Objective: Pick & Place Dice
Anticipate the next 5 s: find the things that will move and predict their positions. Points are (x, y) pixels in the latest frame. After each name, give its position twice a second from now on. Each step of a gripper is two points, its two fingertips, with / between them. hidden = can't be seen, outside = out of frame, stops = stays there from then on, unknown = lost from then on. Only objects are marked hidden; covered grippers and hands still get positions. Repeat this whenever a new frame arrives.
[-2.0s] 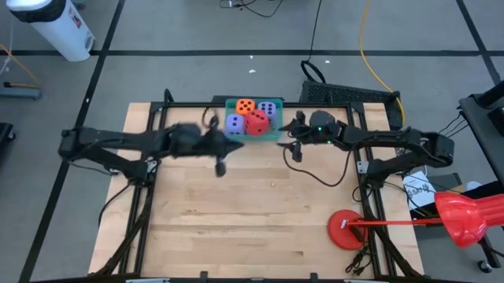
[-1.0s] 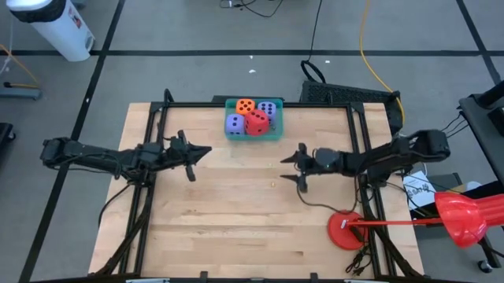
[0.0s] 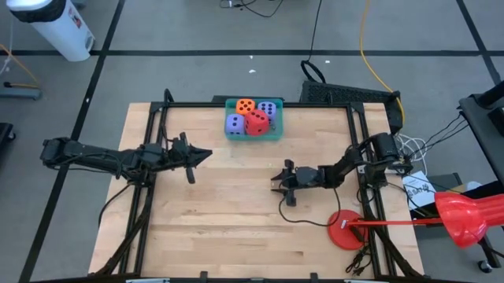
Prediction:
tiny brownish die: (272, 185) (272, 184) (273, 174) (274, 148) (275, 128) (274, 130) (273, 127) hidden hidden hidden hidden
robot's left gripper: (212, 151)/(213, 152) (212, 151)/(213, 152) (212, 151)/(213, 152) (212, 151)/(213, 152) (212, 150)/(212, 152) (213, 153)/(213, 154) (224, 158)/(224, 158) (245, 136)/(245, 136) (264, 125)/(264, 125) (276, 125)/(276, 125) (272, 120)/(272, 120)
robot's right gripper: (270, 189)/(270, 180) (270, 186)/(270, 182) (269, 184)/(269, 181) (277, 129)/(278, 126) (273, 128)/(275, 124) (271, 130)/(275, 117) (271, 126)/(275, 114) (270, 127)/(274, 115) (269, 125)/(273, 112) (269, 122)/(274, 109) (271, 121)/(276, 109)

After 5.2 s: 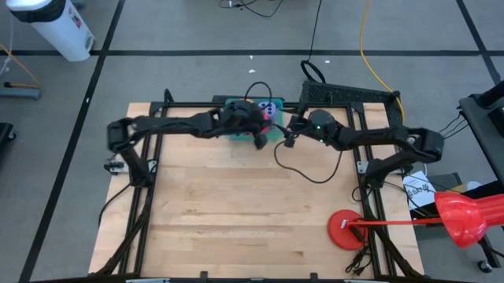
tiny pale die: (271, 164) (271, 164) (271, 164) (271, 164) (271, 164) (271, 164) (271, 164) (271, 164) (271, 159) (274, 140) (275, 131)
robot's left gripper: (271, 122)/(271, 122) (231, 146)/(231, 146) (219, 155)/(219, 155) (219, 156)/(219, 156) (219, 156)/(219, 157) (219, 156)/(219, 157) (219, 156)/(219, 157) (219, 158)/(220, 159) (219, 158)/(220, 160) (224, 142)/(225, 143) (256, 116)/(256, 116)
robot's right gripper: (274, 122)/(280, 109) (280, 150)/(280, 137) (276, 163)/(278, 152) (267, 166)/(270, 156) (268, 166)/(270, 158) (268, 167)/(269, 160) (268, 165)/(269, 160) (267, 166)/(268, 162) (267, 166)/(268, 164) (273, 133)/(274, 131) (280, 117)/(281, 114)

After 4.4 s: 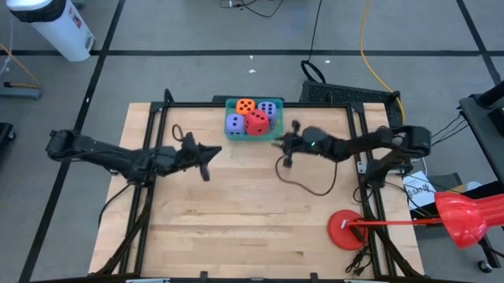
tiny pale die: (273, 141) (275, 132) (277, 123) stops
robot's left gripper: (221, 148)/(222, 148) (250, 121)/(251, 121) (274, 114)/(274, 114) (283, 114)/(283, 114) (276, 115)/(276, 115) (231, 116)/(231, 116) (199, 126)/(199, 126) (200, 136)/(200, 136) (203, 141)/(203, 141) (204, 152)/(204, 152) (201, 150)/(201, 150)
robot's right gripper: (270, 144)/(270, 141) (280, 118)/(282, 114) (277, 119)/(280, 111) (276, 120)/(279, 111) (275, 119)/(278, 110) (305, 124)/(305, 123) (332, 135)/(332, 135) (324, 144)/(324, 144) (319, 142)/(319, 142) (315, 155)/(315, 155) (318, 159)/(318, 159)

